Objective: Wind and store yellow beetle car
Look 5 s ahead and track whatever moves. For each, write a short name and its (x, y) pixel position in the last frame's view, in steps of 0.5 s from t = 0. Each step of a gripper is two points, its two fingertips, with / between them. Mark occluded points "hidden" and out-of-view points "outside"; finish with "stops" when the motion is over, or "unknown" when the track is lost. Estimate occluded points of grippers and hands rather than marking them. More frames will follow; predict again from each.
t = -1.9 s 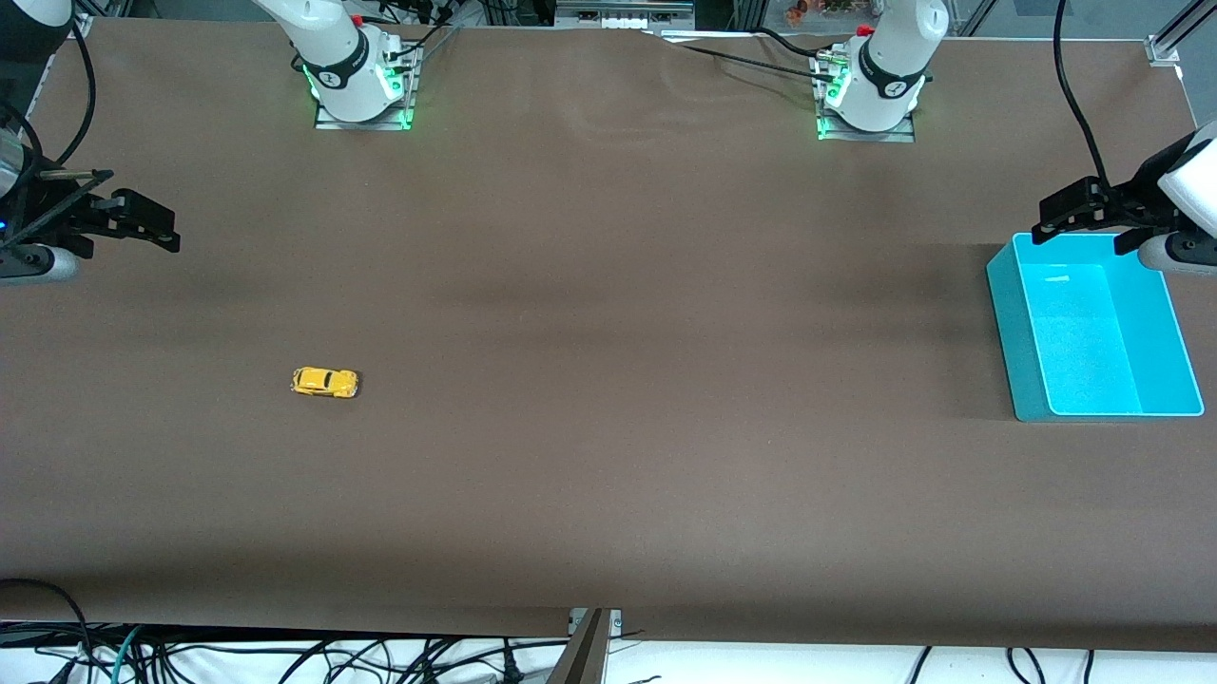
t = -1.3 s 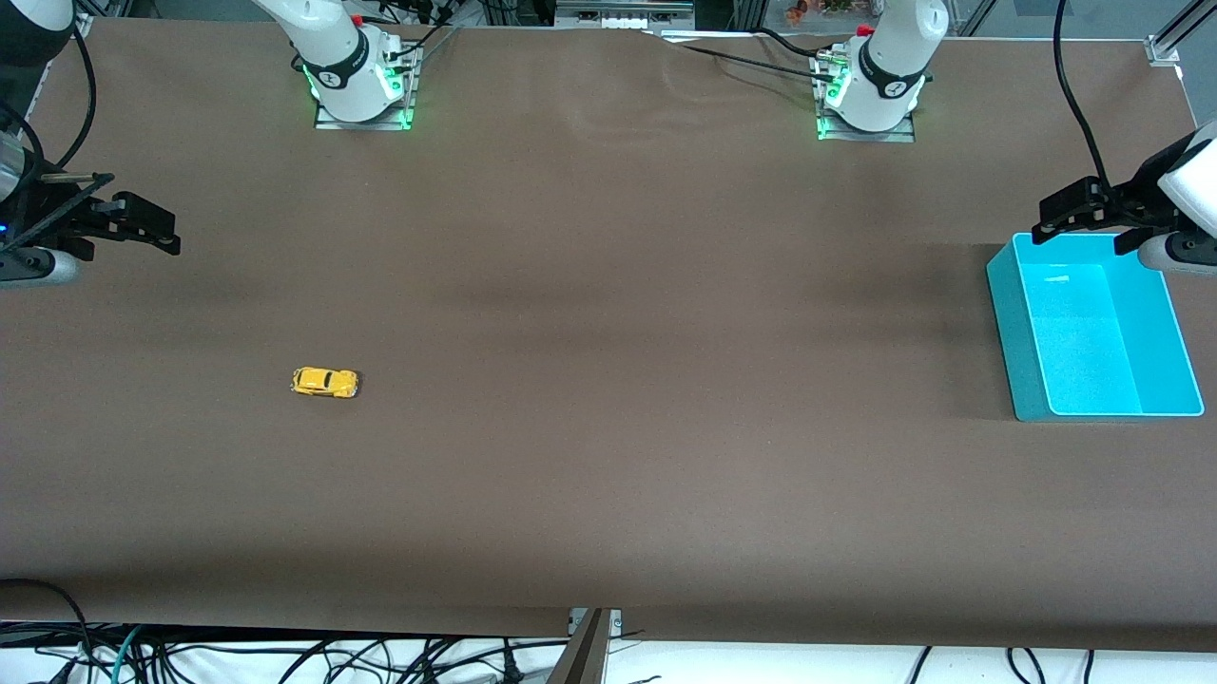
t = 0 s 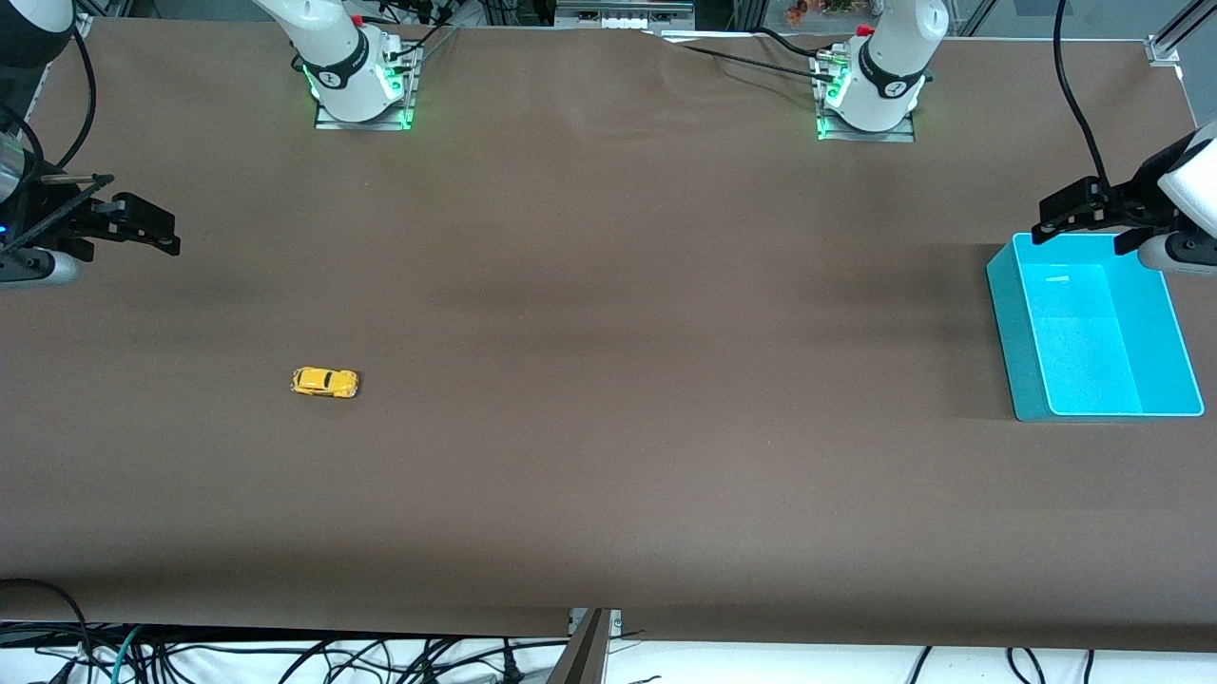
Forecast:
robot's right gripper: (95, 253)/(173, 248) (95, 253)/(173, 248) (95, 253)/(173, 248) (97, 254)/(174, 248) (150, 285)/(219, 274) (240, 361)/(289, 325) (282, 387)/(309, 339) (307, 395)/(323, 347) (307, 395)/(318, 348) (306, 394)/(315, 352) (313, 392)/(320, 360)

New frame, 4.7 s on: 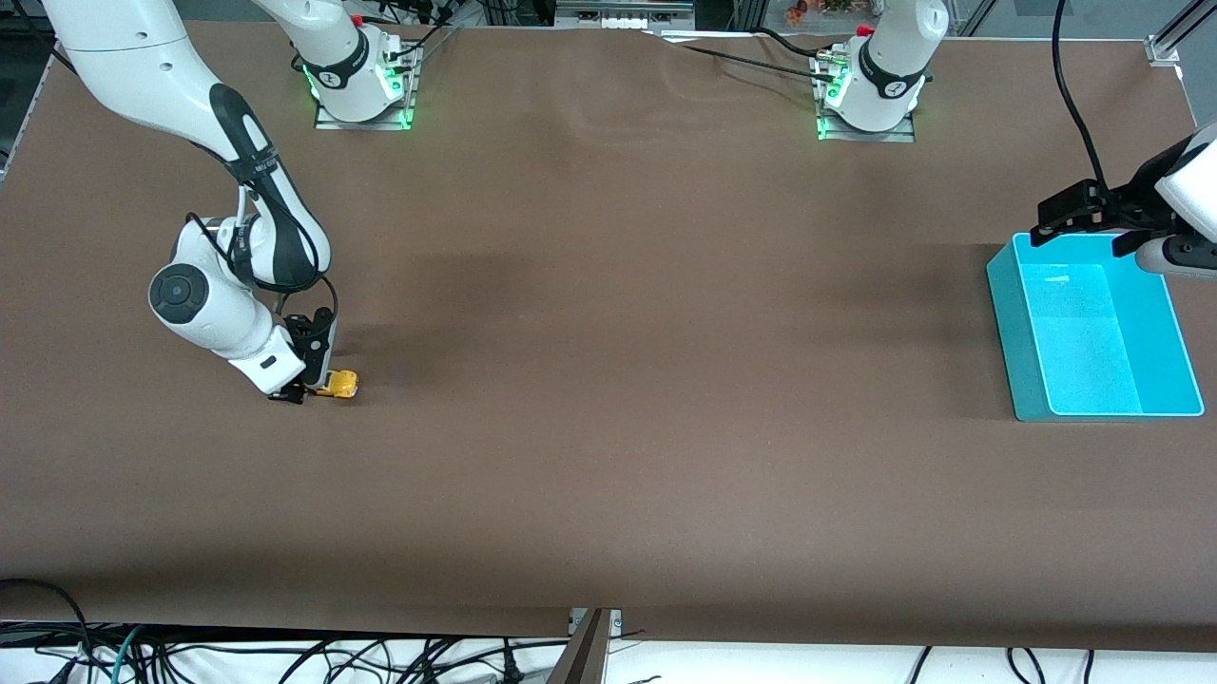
yellow beetle toy car: (325, 382) (328, 382) (332, 380) (330, 380) (314, 380) (294, 380) (276, 379) (263, 378) (375, 376) (524, 374) (674, 371)
robot's right gripper: (309, 393)/(317, 355) (316, 391)/(322, 363) (319, 389)/(324, 368) (319, 389)/(323, 368) (304, 389)/(308, 367) (283, 389)/(286, 367) (264, 388)/(267, 367) (249, 387)/(252, 366) (248, 398)/(253, 359) (212, 418)/(221, 363) (157, 402)/(189, 344)

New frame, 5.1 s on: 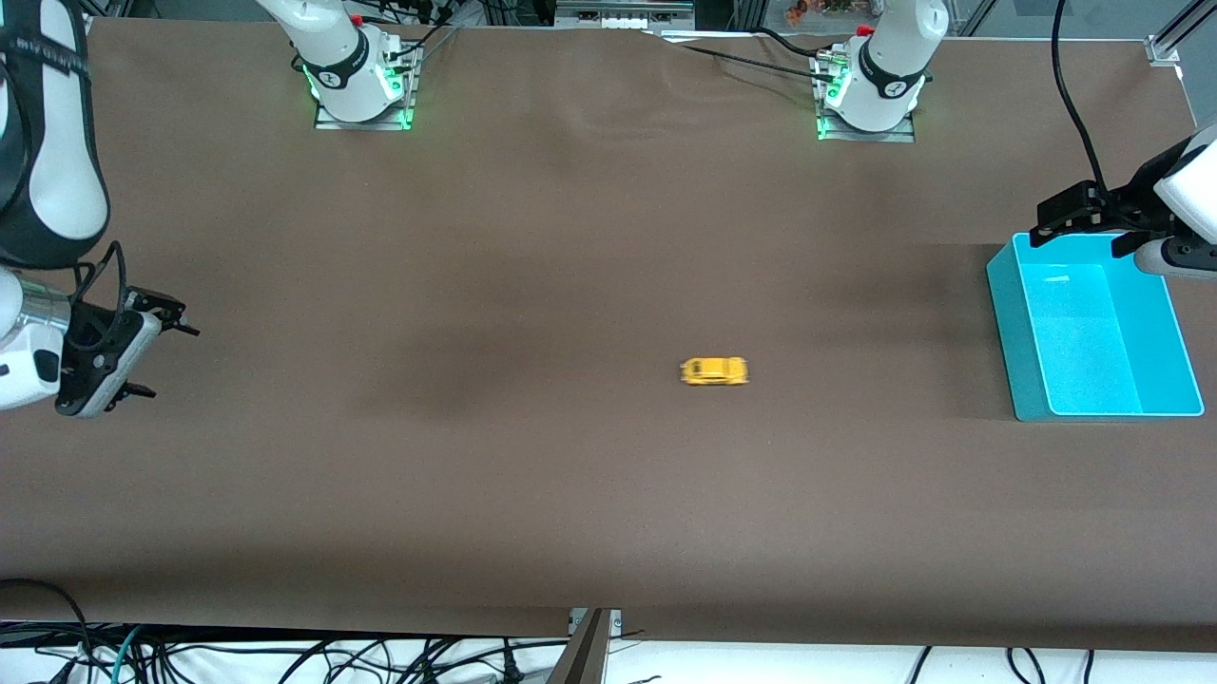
yellow beetle toy car: (715, 371) (848, 371) (905, 371) (913, 371) (913, 371) (913, 371) (913, 371) (913, 371) (913, 371) (933, 363) (967, 351)
robot's left gripper: (1035, 239)/(1111, 247) (1036, 239)/(1111, 248) (1035, 241)/(1111, 250) (1039, 242)/(1114, 250) (1020, 307)/(1091, 315) (965, 340)/(1026, 351) (930, 332)/(977, 363) (924, 334)/(948, 379) (910, 336)/(920, 382) (915, 350)/(920, 373) (944, 356)/(951, 380)
robot's right gripper: (152, 387)/(193, 332) (156, 322)/(218, 293) (179, 304)/(245, 293) (145, 297)/(215, 287) (89, 276)/(171, 269) (70, 254)/(154, 251) (85, 239)/(167, 238) stops

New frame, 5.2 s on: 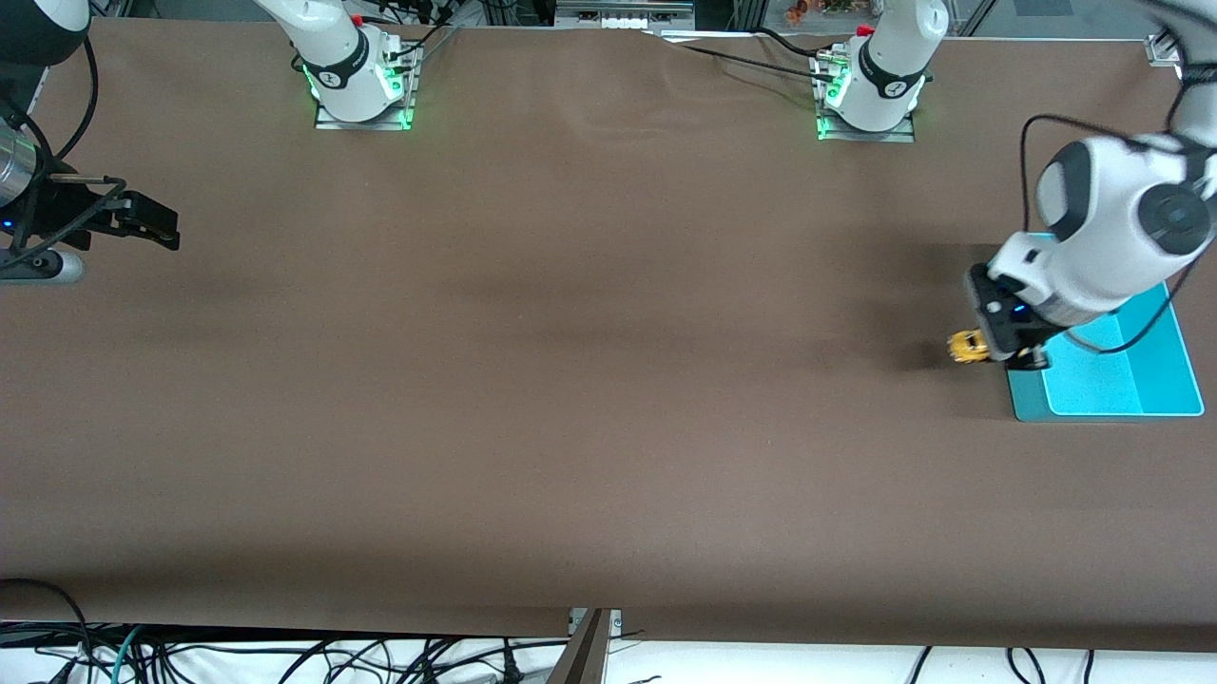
yellow beetle toy car: (981, 346) (1064, 310) (1090, 295) (1055, 303) stops
robot's left gripper: (985, 333)/(994, 358) (1102, 290)/(1112, 316) (1094, 283)/(1099, 308) (1051, 292)/(1053, 314) (1071, 284)/(1077, 331) (1111, 295)/(1135, 349) (1016, 277)/(1066, 322) (989, 220)/(1054, 239) (992, 202)/(1063, 205) (986, 206)/(1057, 209) (983, 207)/(1053, 210)

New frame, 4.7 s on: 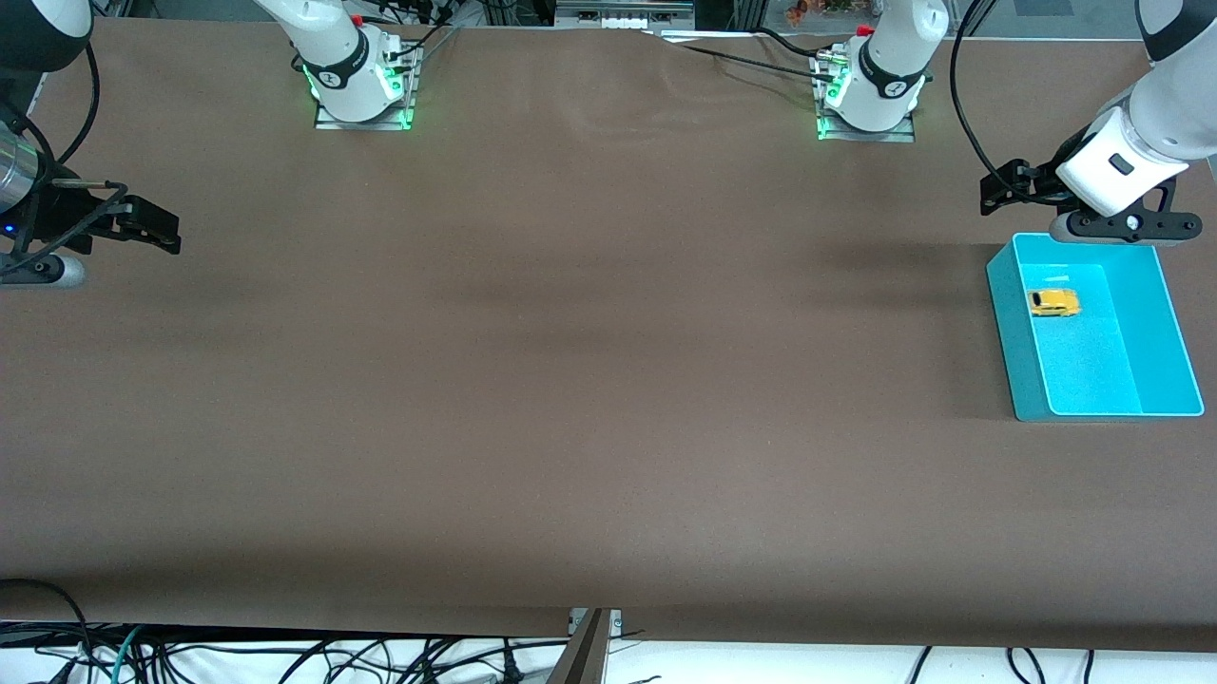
robot's left gripper: (986, 207)/(1056, 210) (982, 207)/(1053, 210) (989, 231)/(1061, 234) (987, 250)/(1060, 255) stops

